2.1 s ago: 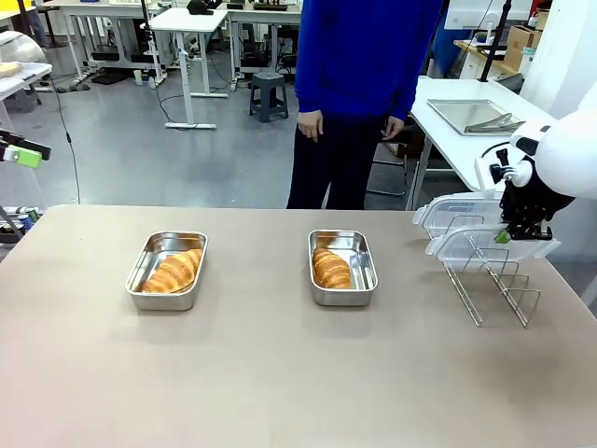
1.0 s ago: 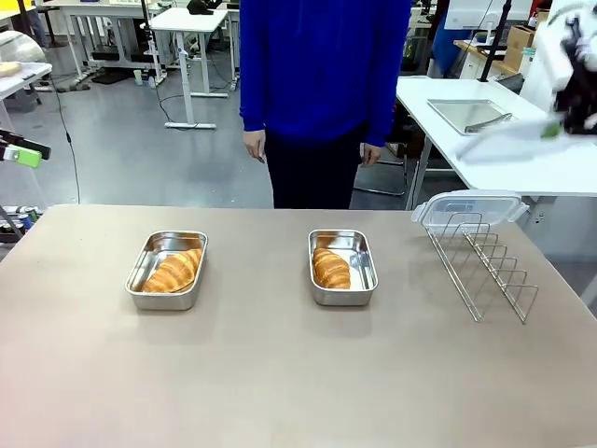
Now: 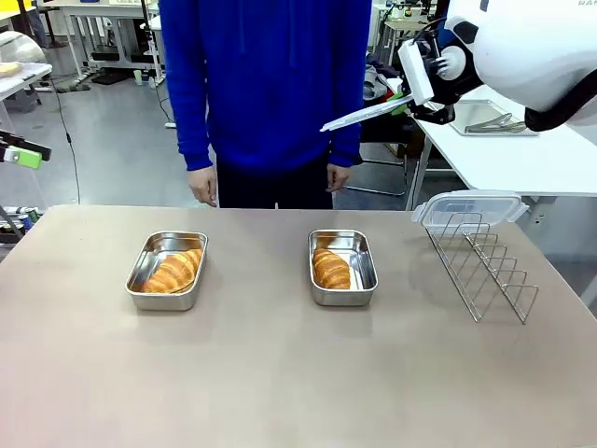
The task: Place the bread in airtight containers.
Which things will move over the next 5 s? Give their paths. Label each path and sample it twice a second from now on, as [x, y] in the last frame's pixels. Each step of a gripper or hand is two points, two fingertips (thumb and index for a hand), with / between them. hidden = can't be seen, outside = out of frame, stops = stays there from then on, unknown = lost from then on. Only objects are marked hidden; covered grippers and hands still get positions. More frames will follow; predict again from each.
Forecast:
clear plastic lid: [369, 112] [368, 114] [367, 115] [367, 115] [369, 113] [345, 121] [302, 136] [259, 150] [228, 188] [196, 225] [164, 262]
hand on the left: [213, 199]/[215, 206] [248, 178]/[243, 184] [291, 140]/[287, 156] [333, 110]/[339, 132] [342, 117]/[346, 127] [317, 120]/[316, 133] [276, 128]/[266, 144] [234, 135]/[216, 156] [203, 175]/[182, 194] [172, 214]/[148, 231] [141, 254]/[114, 269]
hand on the right: [330, 186]/[328, 191] [343, 167]/[345, 173] [367, 133]/[372, 151] [395, 89]/[401, 120] [396, 84]/[403, 107] [371, 97]/[378, 119] [329, 121]/[338, 141] [288, 146]/[297, 163] [258, 182]/[269, 197] [228, 218]/[242, 231] [198, 254]/[215, 264]
robot's right gripper: [392, 105]/[394, 112] [390, 107]/[393, 114] [390, 106]/[393, 114] [390, 106]/[393, 114] [391, 106]/[393, 113] [389, 86]/[403, 129] [440, 52]/[442, 92] [552, 87]/[551, 112] [574, 133]/[578, 151] stops

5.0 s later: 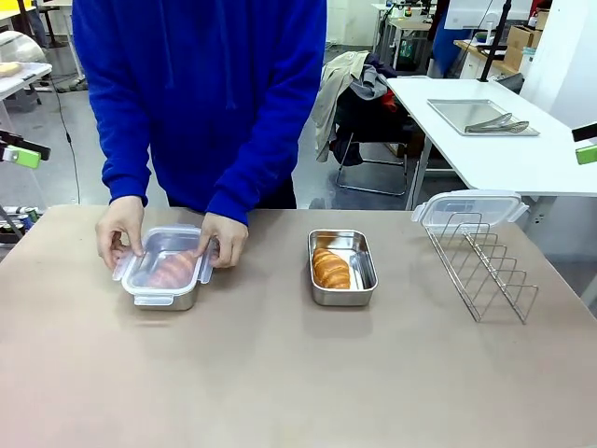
clear plastic lid: [470, 211] [470, 211] [470, 211] [470, 211] [470, 211] [470, 210] [475, 199] [497, 149] [489, 122] [434, 130] [409, 136]
hand on the left: [141, 254]/[114, 269] [144, 256]/[115, 269] [143, 257]/[125, 266] [152, 250]/[141, 259] [177, 226]/[169, 240] [176, 220]/[169, 235] [172, 219]/[165, 232] [168, 206]/[161, 218] [173, 200]/[166, 209] [189, 202]/[185, 209] [248, 182]/[240, 188]
hand on the right: [198, 254]/[215, 264] [199, 256]/[211, 265] [199, 257]/[205, 267] [185, 263]/[189, 277] [156, 278]/[160, 299] [153, 281]/[156, 301] [151, 282]/[153, 301] outside outside [326, 189]/[328, 196] [363, 160]/[368, 171]
robot's right gripper: [574, 137]/[578, 155] [543, 126]/[538, 152] [496, 146]/[501, 176] [482, 176]/[493, 203] [473, 195]/[480, 209] [476, 193]/[481, 204] [481, 198]/[482, 202] [502, 152]/[503, 157] [527, 82]/[529, 89] [461, 101]/[465, 108] [428, 125]/[432, 132]

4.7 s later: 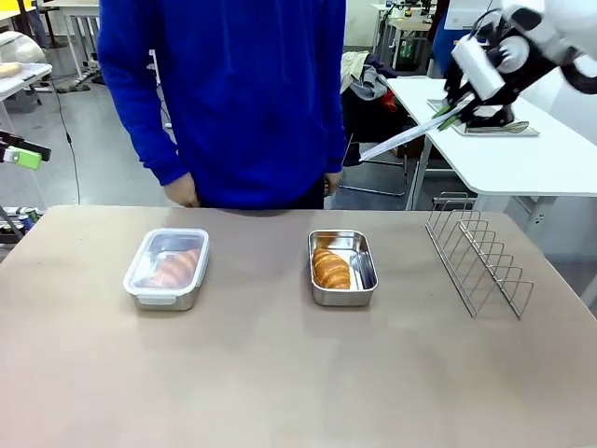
clear plastic lid: [412, 133] [407, 138] [408, 139] [411, 135] [414, 131] [410, 138] [378, 186] [346, 234] [343, 259] stops
hand on the left: [196, 203]/[193, 209] [283, 169]/[271, 175] [379, 132]/[387, 170] [377, 136]/[385, 164] [376, 140]/[383, 159] [369, 151]/[374, 162] [340, 189]/[337, 203] [312, 227]/[300, 245] [310, 254]/[296, 274] [315, 255]/[304, 267] [314, 257]/[306, 272]
hand on the right: [326, 189]/[328, 196] [387, 140]/[394, 154] [422, 123]/[431, 147] [422, 119]/[432, 139] [422, 115]/[434, 132] [418, 123]/[431, 137] [394, 176]/[410, 189] [370, 230]/[390, 242] [369, 254]/[392, 271] [370, 256]/[377, 266] [369, 256]/[377, 266]
robot's right gripper: [435, 122]/[440, 129] [427, 127]/[431, 133] [426, 129]/[430, 135] [427, 129]/[431, 135] [424, 122]/[435, 139] [438, 92]/[457, 127] [525, 69]/[532, 107] outside outside outside outside

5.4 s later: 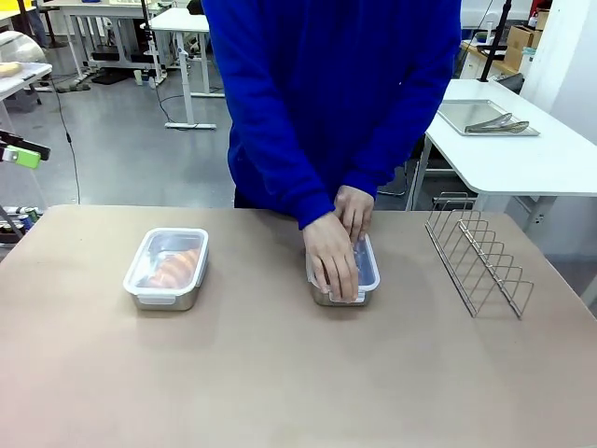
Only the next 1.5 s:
hand on the left: [357, 271]/[355, 298] [362, 268]/[354, 302] [193, 175]/[195, 182] [177, 203]/[173, 212]
hand on the right: [337, 217]/[346, 238] [336, 211]/[342, 233] [340, 187]/[346, 195] [313, 180]/[314, 187]

